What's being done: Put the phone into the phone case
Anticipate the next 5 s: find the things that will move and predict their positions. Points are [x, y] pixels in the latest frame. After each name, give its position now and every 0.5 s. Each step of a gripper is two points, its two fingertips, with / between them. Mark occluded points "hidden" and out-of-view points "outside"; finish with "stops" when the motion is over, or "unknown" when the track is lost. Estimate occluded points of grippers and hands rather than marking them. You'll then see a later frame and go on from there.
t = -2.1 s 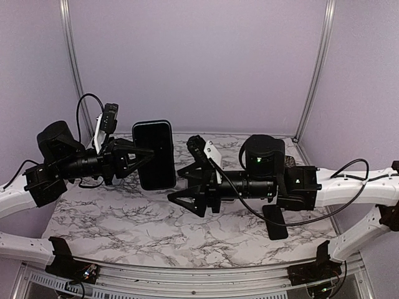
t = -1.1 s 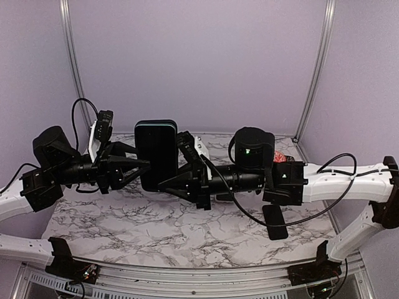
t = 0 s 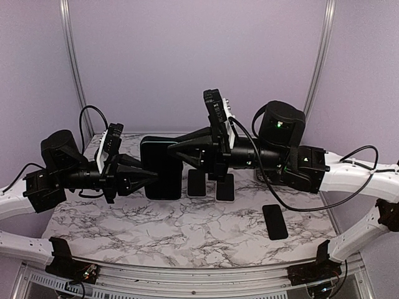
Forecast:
teal-edged black phone: [162, 171] [163, 172] [163, 175] [163, 179] [164, 181] [164, 181] [165, 185] [164, 186] [164, 188] [166, 190] [164, 183]
black phone case: [162, 169] [163, 170] [163, 173] [163, 177] [164, 180] [164, 179] [165, 184] [164, 185] [164, 186] [166, 189] [164, 182]
robot's left gripper: [158, 172]/[158, 176] [159, 173]/[159, 177] [156, 159]/[155, 173] [155, 154]/[154, 166] [155, 155]/[155, 162] [160, 165]/[160, 173] [161, 175]/[161, 178] [160, 175]/[160, 179] [160, 177]/[160, 180] [159, 172]/[159, 175] [155, 162]/[155, 165]
robot's right gripper: [169, 147]/[169, 145] [167, 164]/[171, 151] [168, 169]/[169, 167] [168, 173]/[168, 170] [168, 175]/[168, 173] [169, 175]/[169, 172] [169, 176]/[170, 157] [167, 171]/[169, 156] [166, 168]/[166, 165] [167, 171]/[167, 168] [172, 187]/[177, 169]

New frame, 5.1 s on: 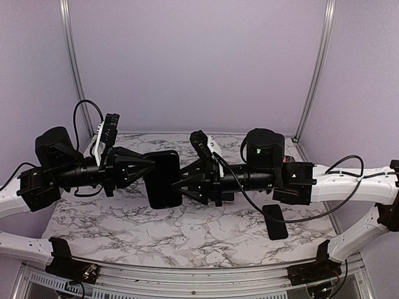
teal-edged black phone: [163, 180] [166, 180] [176, 175] [169, 180] [165, 185] stops
black phone case: [163, 179] [166, 179] [176, 175] [169, 180] [165, 185] stops
light blue phone case: hidden [117, 173] [117, 173] [117, 173] [117, 173] [117, 173] [117, 173] [115, 173] [127, 173] [154, 174] [168, 194]
robot's left gripper: [154, 161]/[155, 164] [152, 153]/[155, 162] [122, 149]/[142, 153] [116, 147]/[137, 148] [114, 148]/[135, 148] [114, 143]/[138, 143] [113, 167]/[124, 168] [117, 176]/[121, 176] [123, 169]/[123, 169] [150, 170]/[151, 170] [165, 194]/[165, 194]
robot's right gripper: [173, 186]/[175, 175] [173, 182]/[173, 180] [183, 176]/[184, 176] [169, 183]/[170, 183] [172, 180]/[175, 181] [184, 155]/[194, 155] [222, 173]/[233, 171] [224, 174]/[236, 172] [216, 172]/[228, 170] [167, 153]/[189, 158] [169, 180]/[189, 189]

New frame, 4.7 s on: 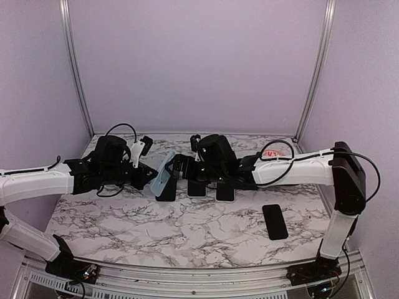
light blue phone case: [163, 174] [170, 198] [177, 198] [186, 199] [187, 208] [186, 220] [187, 233] [188, 236] stops
robot's left gripper: [157, 174]/[157, 174] [169, 199]/[170, 199] [168, 196]/[177, 202] [164, 181]/[176, 193] [178, 195]/[179, 196] [179, 205]/[180, 205] [180, 221]/[181, 221] [181, 225]/[182, 225] stops
robot's right gripper: [166, 166]/[187, 173] [169, 185]/[186, 194] [176, 187]/[178, 187] [190, 194]/[191, 193] [187, 206]/[188, 205] [195, 217]/[196, 215] [231, 200]/[255, 199] [269, 216]/[292, 215] [266, 220]/[286, 218] [264, 223]/[284, 220] [266, 224]/[283, 221]

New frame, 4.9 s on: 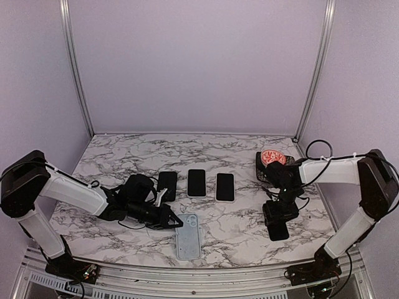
light blue phone case: [188, 237] [194, 235] [198, 234] stops
plain black phone: [276, 223] [263, 204] [221, 203] [196, 220] [195, 228] [198, 232] [199, 233] stops
robot's left gripper: [181, 226]/[182, 225] [186, 225]/[188, 224] [185, 223]/[192, 220] [164, 202]/[178, 197] [146, 198]/[167, 194] [146, 198]/[167, 195] stops
robot's right gripper: [267, 224]/[283, 221] [254, 205]/[271, 202] [210, 202]/[230, 198] [184, 223]/[205, 218] [184, 229]/[204, 224] [188, 233]/[208, 228] [189, 235]/[209, 231] [189, 239]/[216, 235] [188, 245]/[215, 240] [187, 243]/[214, 234] [193, 242]/[193, 242]

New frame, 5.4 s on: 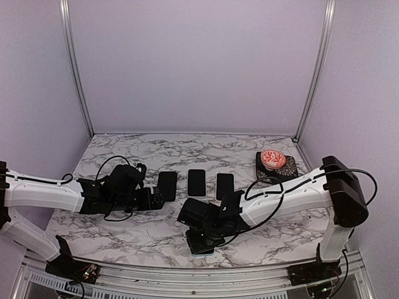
light blue phone case: [200, 235] [201, 235] [201, 235] [200, 236] [199, 236] [198, 234] [195, 218] [180, 201] [172, 196] [167, 201] [166, 211]
plain black phone: [200, 234] [201, 234] [201, 234] [200, 235] [199, 236] [198, 233] [195, 217] [180, 201] [172, 196] [167, 201] [166, 212]
robot's left gripper: [145, 200]/[166, 198] [145, 201]/[167, 199] [145, 201]/[167, 199] [145, 201]/[167, 199] [145, 201]/[167, 199] [146, 202]/[167, 200] [158, 199]/[177, 196] [170, 191]/[178, 189] [174, 187]/[175, 187] [169, 197]/[168, 201] [169, 205]/[168, 209]
robot's right gripper: [196, 246]/[196, 246] [187, 233]/[214, 227] [187, 239]/[214, 234] [188, 243]/[211, 237] [187, 248]/[211, 241] [189, 248]/[210, 241] [186, 229]/[207, 223] [167, 210]/[190, 203] [170, 209]/[198, 196] [193, 188]/[203, 165] [164, 200]/[169, 184]

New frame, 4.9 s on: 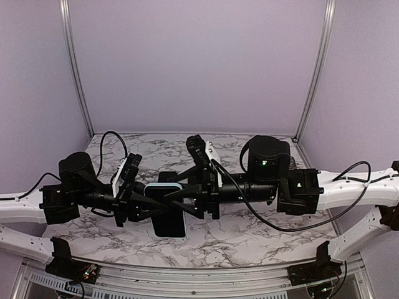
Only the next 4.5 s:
light blue phone case: [166, 211] [170, 211] [177, 206] [177, 209] [177, 208] [176, 207] [182, 200] [196, 223] [197, 227] [197, 229]
plain black phone: [166, 212] [170, 212] [177, 207] [177, 210] [177, 209] [176, 208] [182, 200] [195, 223] [196, 226] [197, 228]
robot's left gripper: [169, 205]/[168, 209] [170, 196]/[166, 213] [170, 187]/[167, 202] [169, 190]/[168, 193] [174, 195]/[174, 198] [173, 194]/[172, 197] [148, 161]/[167, 169] [119, 164]/[142, 164] [120, 167]/[143, 167] [119, 167]/[143, 167]
robot's right gripper: [164, 198]/[169, 183] [170, 194]/[170, 192] [179, 190]/[180, 188] [179, 192]/[179, 189] [180, 191]/[180, 188] [185, 205]/[188, 193] [184, 197]/[185, 196] [197, 220]/[198, 221] [198, 226]/[203, 228] [192, 216]/[212, 219]

